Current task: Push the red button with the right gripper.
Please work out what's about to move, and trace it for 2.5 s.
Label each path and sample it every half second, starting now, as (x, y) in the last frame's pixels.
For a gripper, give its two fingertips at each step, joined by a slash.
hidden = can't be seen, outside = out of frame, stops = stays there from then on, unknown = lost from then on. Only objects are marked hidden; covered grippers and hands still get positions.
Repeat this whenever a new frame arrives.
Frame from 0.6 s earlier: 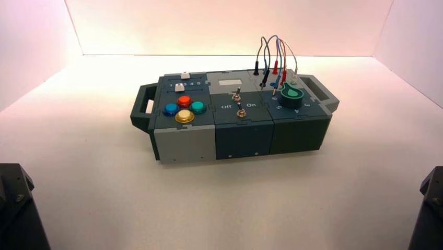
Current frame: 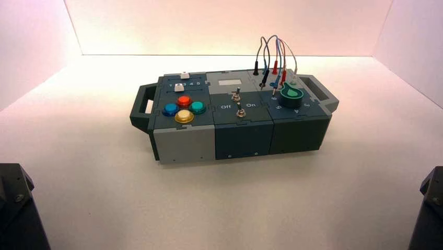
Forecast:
robot's right gripper: outside (229, 40)/(229, 40) (191, 80)/(191, 80) (184, 90)/(184, 90) (184, 96)/(184, 96) (183, 77)/(183, 77)

